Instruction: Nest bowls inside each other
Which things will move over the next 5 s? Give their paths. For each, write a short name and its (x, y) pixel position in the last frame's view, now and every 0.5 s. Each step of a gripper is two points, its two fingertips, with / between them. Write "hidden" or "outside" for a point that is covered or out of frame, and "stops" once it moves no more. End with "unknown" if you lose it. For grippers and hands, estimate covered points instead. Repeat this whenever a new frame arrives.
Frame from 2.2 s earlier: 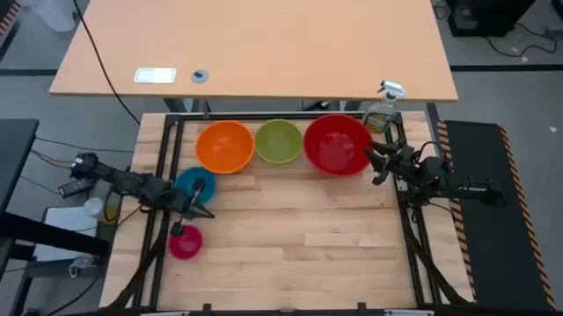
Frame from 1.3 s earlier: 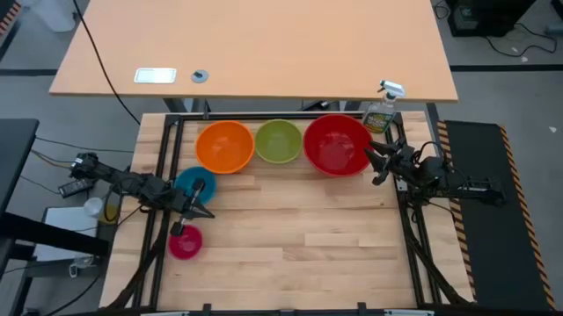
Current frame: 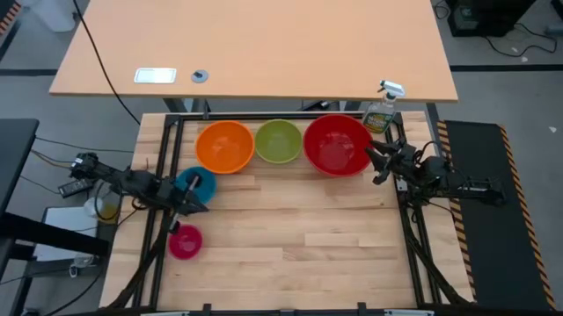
orange bowl: (224, 147) (224, 147) (224, 147) (224, 147) (224, 147) (224, 147) (224, 147) (229, 140) (231, 128) (245, 117) (285, 105)
robot's left gripper: (206, 210)/(206, 210) (203, 207)/(203, 207) (209, 168)/(209, 168) (208, 154)/(208, 154) (208, 155)/(211, 161) (211, 158)/(216, 165) stops
robot's right gripper: (366, 146)/(370, 140) (372, 145)/(374, 138) (349, 148)/(352, 141) (302, 144)/(305, 136) (260, 155)/(261, 147) (244, 165)/(243, 154) (243, 170)/(240, 160) (242, 165)/(241, 164) (238, 161)/(238, 160) (238, 141)/(238, 140) (268, 124)/(268, 123)

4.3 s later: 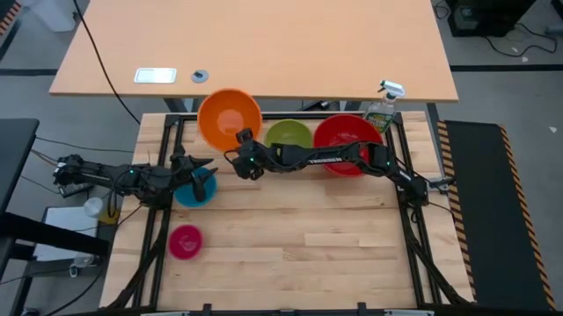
orange bowl: (230, 121) (269, 110) (309, 98) (340, 130) (347, 139) stops
green bowl: (289, 141) (289, 141) (289, 141) (289, 141) (289, 141) (289, 141) (289, 141) (289, 141) (301, 134) (318, 125) (340, 126)
robot's right gripper: (237, 149)/(237, 148) (253, 129)/(252, 128) (300, 130)/(301, 129) (331, 152)/(331, 151) (333, 162)/(334, 161) (331, 162)/(335, 154) (295, 160)/(297, 151) (285, 167)/(286, 159) (287, 164)/(287, 161) (288, 157)/(288, 156) (331, 151)/(331, 150)

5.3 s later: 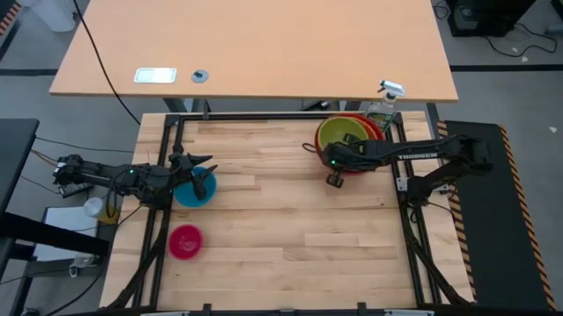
blue bowl: (194, 187) (194, 187) (194, 187) (194, 187) (203, 191) (218, 193) (226, 194) (226, 194) (227, 191) (249, 169) (301, 146)
robot's left gripper: (213, 157)/(217, 165) (213, 158)/(217, 165) (221, 171)/(224, 177) (205, 183)/(209, 188) (219, 188)/(221, 194) (234, 186)/(236, 193) (229, 176)/(231, 183) (221, 178)/(223, 185) stops
robot's right gripper: (332, 161)/(332, 160) (336, 165)/(338, 160) (303, 160)/(305, 153) (280, 183)/(280, 176) (281, 195)/(280, 188) (282, 198)/(281, 190) (266, 206)/(265, 199) (241, 211)/(239, 204) (242, 205)/(238, 199) (252, 188)/(252, 187) (295, 161)/(295, 160)

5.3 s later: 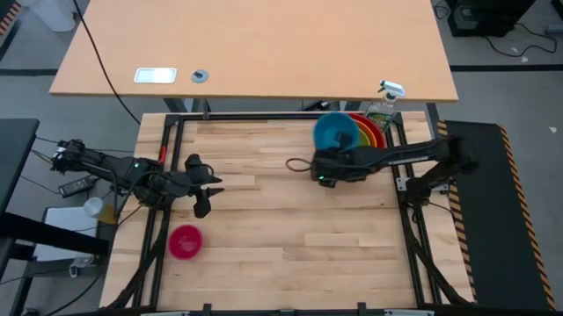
blue bowl: (336, 133) (345, 148) stops
small pink bowl: (185, 242) (185, 242) (185, 242) (185, 242) (185, 242) (185, 242) (232, 223) (232, 223) (239, 214) (257, 192) (319, 143)
robot's left gripper: (222, 181)/(224, 189) (223, 184)/(224, 191) (224, 187)/(226, 195) (217, 201)/(218, 209) (200, 227)/(198, 234) (205, 219)/(202, 227) (236, 205)/(235, 212) (225, 199)/(225, 208) (217, 201)/(218, 209) stops
robot's right gripper: (326, 153)/(327, 152) (339, 164)/(339, 163) (338, 159)/(341, 153) (327, 167)/(330, 161) (311, 188)/(313, 181) (304, 195)/(304, 188) (291, 207)/(290, 201) (256, 232)/(253, 225) (245, 236)/(241, 230) (259, 205)/(259, 205) (311, 160)/(311, 159)

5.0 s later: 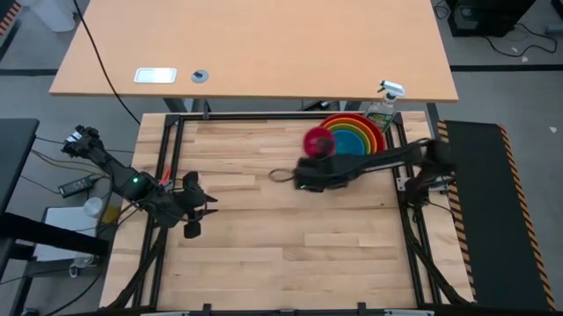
small pink bowl: (319, 143) (343, 146) (343, 148) stops
robot's left gripper: (218, 201)/(218, 209) (219, 198)/(220, 207) (219, 198)/(220, 207) (217, 208)/(218, 216) (220, 202)/(220, 211) (210, 188)/(210, 197) (209, 195)/(208, 203) (209, 220)/(205, 228) stops
robot's right gripper: (311, 160)/(311, 159) (337, 159)/(337, 158) (338, 164)/(340, 158) (345, 157)/(348, 152) (347, 160)/(349, 154) (361, 156)/(362, 151) (357, 156)/(359, 151) (365, 150)/(366, 144) stops

